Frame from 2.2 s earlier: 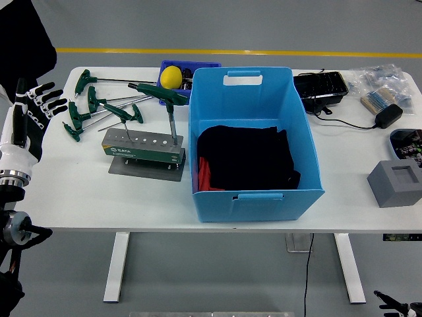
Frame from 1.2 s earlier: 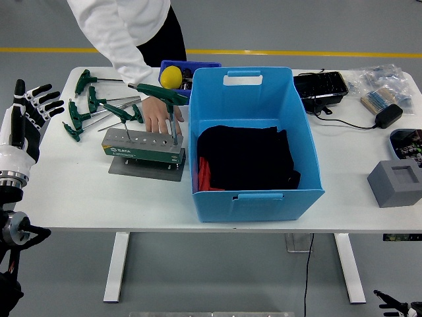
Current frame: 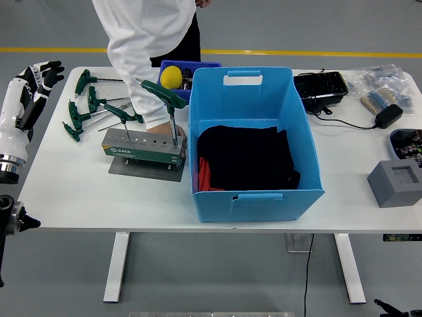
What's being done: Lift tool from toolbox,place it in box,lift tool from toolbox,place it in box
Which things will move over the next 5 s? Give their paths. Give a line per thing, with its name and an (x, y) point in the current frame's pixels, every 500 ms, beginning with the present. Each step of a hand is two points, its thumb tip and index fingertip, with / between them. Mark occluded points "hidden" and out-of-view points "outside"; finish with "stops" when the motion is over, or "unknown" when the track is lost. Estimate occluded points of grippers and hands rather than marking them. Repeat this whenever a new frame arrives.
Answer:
large green T-handle hex key: (167, 111) (167, 111) (167, 112) (168, 112) (168, 112) (169, 112) (168, 111) (169, 106) (171, 100) (172, 94) (176, 84)
small green T-handle hex key: (123, 122) (123, 122) (123, 122) (123, 122) (123, 122) (123, 122) (123, 122) (123, 122) (125, 123) (129, 125) (131, 126)
left robot hand: (54, 71)/(60, 63) (165, 108)/(162, 52) (171, 126)/(182, 81) (171, 128)/(179, 90) (168, 129)/(170, 95) (169, 129)/(165, 100) (175, 126)/(166, 98) (181, 116)/(170, 86) (186, 104)/(170, 76) (184, 90)/(169, 69) (181, 78)/(172, 57)
human hand on the left: (184, 154)/(173, 149) (184, 155)/(173, 149) (184, 155)/(173, 149) (184, 155)/(173, 149) (184, 155)/(173, 149) (184, 155)/(173, 149) (184, 155)/(173, 149) (182, 145)/(172, 148) (180, 137)/(172, 147) stops
human hand on the right: (196, 5)/(201, 7) (197, 5)/(200, 9) (191, 2)/(195, 6) (189, 3)/(193, 7) (186, 3)/(190, 6) (185, 3)/(189, 7) (185, 3)/(189, 6) (187, 6)/(191, 9) stops

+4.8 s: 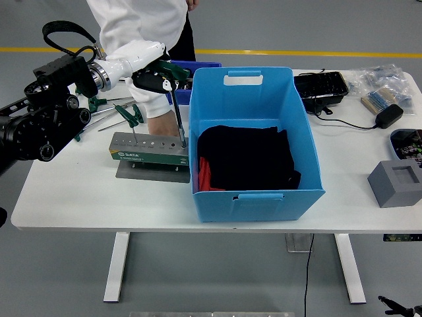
large green T-handle hex key: (173, 90) (180, 75) (205, 53) (247, 61) (256, 125) (255, 134) (237, 134) (206, 140) (206, 140) (206, 140) (232, 132)
left robot hand: (177, 85)/(169, 65) (185, 68)/(177, 45) (211, 45)/(200, 20) (253, 52)/(244, 25) (263, 113)/(260, 91) (261, 127)/(255, 107) (255, 127)/(250, 106) (267, 137)/(268, 114) (281, 135)/(283, 106) (251, 111)/(243, 94) (166, 87)/(157, 86)
right robot hand: (378, 297)/(385, 312) (379, 300)/(386, 315) (379, 302)/(386, 316) (380, 300)/(387, 315) (382, 292)/(389, 306) (383, 285)/(389, 299) (384, 277)/(390, 291) (386, 274)/(393, 288) (389, 281)/(395, 295) (387, 294)/(393, 310) (386, 298)/(392, 313)
human hand on the left: (182, 139)/(174, 148) (184, 138)/(176, 147) (185, 137)/(177, 147) (181, 136)/(172, 145) (163, 134)/(151, 138) (164, 134)/(153, 142) stops
human hand on the right: (187, 6)/(191, 11) (188, 7)/(192, 11) (208, 13)/(215, 18) (214, 35)/(224, 43) (199, 65)/(210, 71) (208, 62)/(220, 68) (244, 55)/(260, 57) (239, 77)/(253, 81) (230, 79)/(244, 83) (195, 90)/(207, 91) (223, 103)/(231, 106)

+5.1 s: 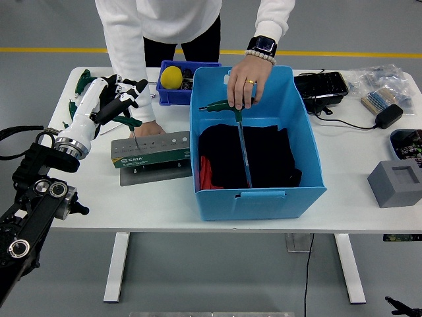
large green T-handle hex key: (238, 131) (257, 145) stops
small green T-handle hex key: (130, 129) (130, 129) (130, 129) (130, 129) (131, 128) (133, 125) (138, 116) (144, 89) (174, 57) (245, 101) (261, 130)
left robot hand: (146, 82)/(137, 85) (100, 115)/(107, 120) (102, 131)/(119, 139) (101, 122)/(121, 131) (111, 114)/(131, 127) (119, 108)/(149, 122) (121, 94)/(147, 101) (119, 62)/(156, 71) (146, 22)/(184, 34) (235, 68)/(257, 87) (270, 122)/(284, 125)
human hand on the left: (165, 135)/(154, 143) (165, 135)/(154, 143) (165, 135)/(154, 143) (165, 135)/(154, 143) (165, 135)/(154, 143) (165, 135)/(154, 143) (164, 134)/(154, 142) (159, 132)/(149, 139) (157, 132)/(147, 138) (155, 133)/(143, 137) (102, 68)/(84, 72)
human hand on the right: (231, 106)/(239, 109) (282, 35)/(286, 48) (243, 77)/(256, 80) (241, 78)/(255, 82) (241, 78)/(255, 82) (241, 78)/(255, 82) (242, 78)/(256, 82) (242, 78)/(256, 82) (242, 78)/(256, 82) (242, 78)/(256, 82) (249, 72)/(264, 75)

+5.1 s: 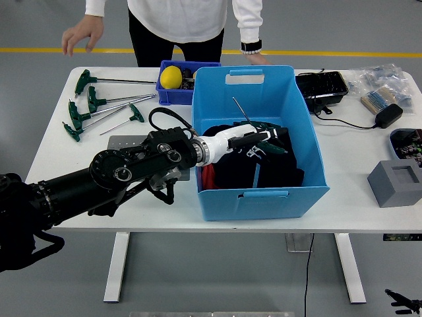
small green T-handle hex key: (261, 134) (251, 127) (253, 152) (249, 151) stops
left robot hand: (274, 133)/(286, 131) (271, 123)/(263, 123) (278, 141)/(271, 122) (285, 139)/(280, 109) (240, 116)/(235, 84) (130, 107)/(98, 68) (70, 119)/(47, 99) (50, 116)/(46, 115) (45, 112)/(50, 122) (68, 113)/(66, 125) (92, 114)/(86, 124)
right robot hand: (386, 291)/(391, 304) (386, 291)/(392, 304) (386, 292)/(392, 306) (386, 295)/(391, 309) (386, 299)/(391, 313) stops
human hand on the left: (88, 52)/(70, 55) (68, 4)/(61, 4) (38, 3)/(34, 3) outside outside outside outside outside outside outside outside
human hand on the right: (251, 70)/(266, 73) (213, 39)/(218, 43) (122, 27)/(130, 33) (54, 36)/(63, 43) outside outside outside outside outside outside outside

